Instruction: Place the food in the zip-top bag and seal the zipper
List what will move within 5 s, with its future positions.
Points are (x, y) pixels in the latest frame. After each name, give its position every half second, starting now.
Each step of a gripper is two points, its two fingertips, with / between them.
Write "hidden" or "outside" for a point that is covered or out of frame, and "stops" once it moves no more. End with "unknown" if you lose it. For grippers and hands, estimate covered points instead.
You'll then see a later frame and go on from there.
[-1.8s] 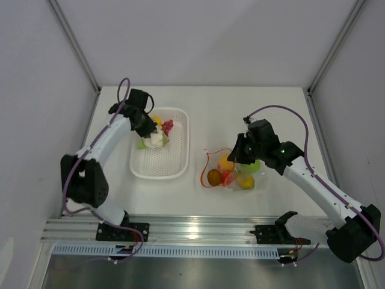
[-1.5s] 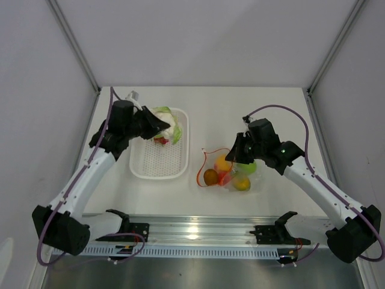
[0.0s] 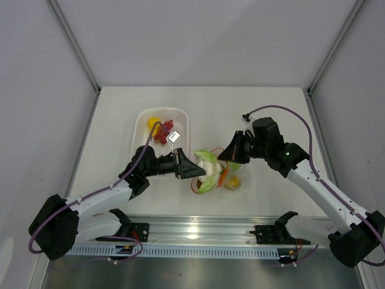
cauliflower with green leaves: (207, 171) (208, 158) (213, 173) (220, 168) (219, 169) (218, 172) (225, 167) (244, 171) (242, 172) stops
clear zip-top bag with orange zipper: (218, 172) (214, 179) (219, 179) (224, 169) (224, 170) (223, 174) (219, 170) (239, 171) stops
brown kiwi: (202, 182) (193, 169) (197, 183) (208, 177) (206, 177) (204, 178) (212, 169) (230, 179) (225, 177) (221, 173) (220, 172)
orange-pink peach: hidden hidden hidden hidden hidden hidden (202, 175) (233, 163) stops
green apple: (232, 163) (227, 186) (236, 183) (241, 163) (240, 165) (240, 172) hidden hidden hidden (256, 171) (256, 173)
yellow-green mango: (232, 182) (211, 195) (226, 199) (239, 179) (237, 183) (233, 189) (216, 193) (254, 183) (254, 185) (249, 189) (247, 192)
robot's left gripper: (205, 171)/(206, 172) (203, 162)/(207, 162) (206, 176)/(216, 178) (184, 162)/(201, 167) (182, 175)/(192, 177) (189, 178)/(195, 179) (210, 161)/(210, 161) (212, 170)/(212, 170) (202, 170)/(217, 175) (201, 179)/(212, 182) (203, 175)/(206, 176)
robot's right gripper: (219, 157)/(219, 157) (216, 157)/(216, 157) (219, 153)/(219, 153) (220, 154)/(220, 154) (220, 155)/(220, 155) (221, 155)/(221, 155) (235, 155)/(235, 155) (241, 159)/(241, 159) stops

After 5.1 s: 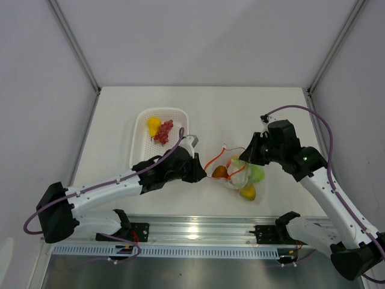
cauliflower with green leaves: (240, 172) (240, 172) (240, 171) (238, 168) (234, 166) (237, 161) (234, 167) (240, 166) (242, 169) stops
clear zip-top bag with orange zipper: (236, 172) (237, 172) (237, 172) (232, 168) (228, 165) (233, 159) (231, 168) (234, 167) (236, 171) stops
orange-pink peach: (235, 164) (235, 164) (233, 164) (221, 168) (215, 172) (223, 158) (222, 163) (228, 159) (232, 163) stops
green apple: (256, 173) (256, 173) (256, 173) hidden hidden hidden hidden (248, 169) stops
yellow-green mango: (247, 192) (248, 192) (246, 191) (236, 189) (230, 185) (239, 180) (237, 186) (237, 189) (245, 191) stops
robot's left gripper: (203, 173)/(206, 174) (204, 169)/(211, 170) (212, 174)/(212, 174) (226, 162)/(226, 162) (224, 164)/(224, 164) (220, 167)/(220, 167) (219, 169)/(219, 169) (215, 160)/(215, 160) (208, 159)/(217, 160) (175, 133)/(194, 130) (158, 135)/(176, 130)
robot's right gripper: (240, 157)/(240, 157) (240, 157)/(240, 157) (240, 157)/(240, 157) (247, 150)/(247, 150) (243, 147)/(243, 147) (241, 156)/(241, 156) (243, 162)/(243, 162) (247, 150)/(247, 150) (247, 154)/(247, 154) (245, 155)/(245, 155) (244, 154)/(244, 154)

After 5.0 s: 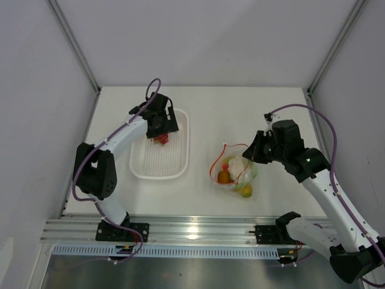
bunch of red grapes: (164, 132) (164, 132) (164, 132) (165, 133) (164, 134) (165, 134) (164, 139) (168, 141) (184, 142) (203, 156) (211, 160)
robot's left gripper: (158, 136)/(175, 131) (155, 137)/(170, 133) (156, 140)/(171, 136) (158, 140)/(167, 137) (157, 143)/(168, 140) (161, 142)/(164, 141) (161, 146)/(162, 146) (163, 142)/(164, 142) (186, 144)/(187, 144) (207, 163)/(208, 164) (222, 168)/(222, 168)

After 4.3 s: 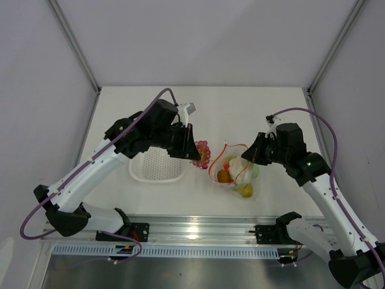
bunch of red grapes: (201, 154) (209, 159) (217, 164) (223, 168) stops
yellow pear: hidden hidden hidden (153, 129) (153, 129) (153, 129) (153, 129) (153, 129) (153, 129) (153, 130) (181, 141)
robot's left gripper: (199, 158)/(199, 158) (217, 167)/(217, 167) (223, 171)/(225, 171) (216, 165)/(231, 167) (187, 136)/(209, 136) (150, 124)/(170, 121) (146, 119)/(163, 122) (146, 118)/(162, 122) (147, 126)/(160, 130) (148, 127)/(159, 130) (162, 121)/(174, 123)

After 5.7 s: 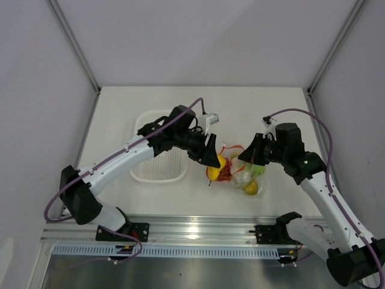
cauliflower with green leaves: (241, 172) (241, 173) (241, 175) (245, 176) (243, 176) (243, 177) (243, 177) (244, 177) (242, 177) (236, 177) (233, 174)
bunch of red grapes: (222, 169) (221, 170) (221, 169) (221, 172) (220, 170) (220, 173) (220, 173) (221, 173) (222, 174) (224, 178) (222, 175)
yellow pear: (216, 167) (228, 164) (230, 161) (230, 166) (229, 163) (230, 165) (230, 166) (230, 166) (231, 165) (235, 165) (231, 160)
clear zip-top bag with orange zipper: (236, 170) (236, 172) (237, 172) (241, 174) (238, 173) (238, 175) (238, 175) (239, 175) (237, 175) (229, 174) (225, 174)
yellow-green mango: (251, 187) (250, 188) (249, 190) (255, 190) (250, 191) (251, 191) (251, 192) (254, 192) (247, 193) (226, 196) (222, 197)
robot's left gripper: (212, 162)/(219, 166) (226, 160)/(235, 161) (228, 158)/(236, 159) (220, 163)/(235, 165) (206, 156)/(221, 161) (199, 172)/(207, 175) (205, 173)/(208, 174) (210, 177)/(214, 178) (218, 173)/(218, 173) (224, 168)/(224, 168) (218, 161)/(218, 161)
robot's right gripper: (239, 157)/(239, 157) (237, 159)/(237, 159) (238, 159)/(238, 159) (239, 158)/(239, 158) (240, 157)/(240, 157) (241, 158)/(241, 158) (241, 158)/(241, 158) (241, 158)/(241, 158) (243, 158)/(243, 158) (248, 158)/(248, 158) (244, 152)/(244, 152)

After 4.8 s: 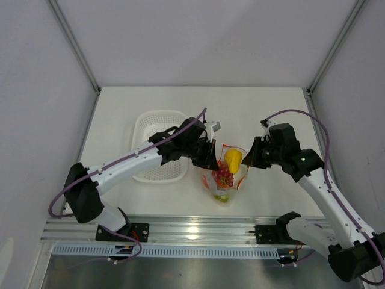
cauliflower with green leaves: (233, 172) (233, 179) (244, 167) (248, 178) (243, 184) (241, 185) (241, 185) (236, 183) (236, 187) (236, 190) (237, 192)
bunch of red grapes: (223, 175) (219, 176) (227, 179) (226, 179) (218, 180) (216, 181) (216, 181) (213, 179) (213, 188) (214, 194) (215, 191)
yellow pear: (233, 160) (226, 160) (227, 162) (229, 163) (226, 167) (225, 168) (225, 168) (223, 168) (220, 174) (217, 178) (219, 175)
clear zip-top bag with orange zipper: (225, 173) (224, 178) (240, 169) (242, 174) (236, 180) (234, 182) (233, 182) (228, 182) (228, 187) (228, 191) (229, 190)
brown kiwi: hidden hidden hidden hidden hidden hidden hidden (214, 183) (216, 193) (216, 200) (216, 197)
green apple: hidden (239, 182) (254, 153) (260, 168) (257, 177) (256, 179) (255, 179) (247, 180) (246, 184) (246, 187) (248, 188)
yellow-green mango: (221, 195) (223, 202) (261, 177) (262, 187) (253, 197) (250, 200) (249, 200) (238, 201) (240, 206) (243, 209) (243, 210)
robot's left gripper: (218, 169)/(218, 169) (219, 166)/(219, 166) (221, 160)/(221, 160) (219, 162)/(219, 162) (197, 176)/(208, 179) (194, 175)/(204, 178) (201, 180)/(206, 181) (223, 171)/(223, 171) (223, 167)/(223, 167) (193, 169)/(208, 176) (207, 181)/(210, 182)
robot's right gripper: (242, 161)/(242, 161) (239, 162)/(239, 162) (239, 162)/(239, 162) (241, 156)/(241, 156) (237, 164)/(237, 164) (236, 165)/(236, 165) (236, 165)/(236, 165) (242, 166)/(242, 166) (237, 174)/(237, 174) stops

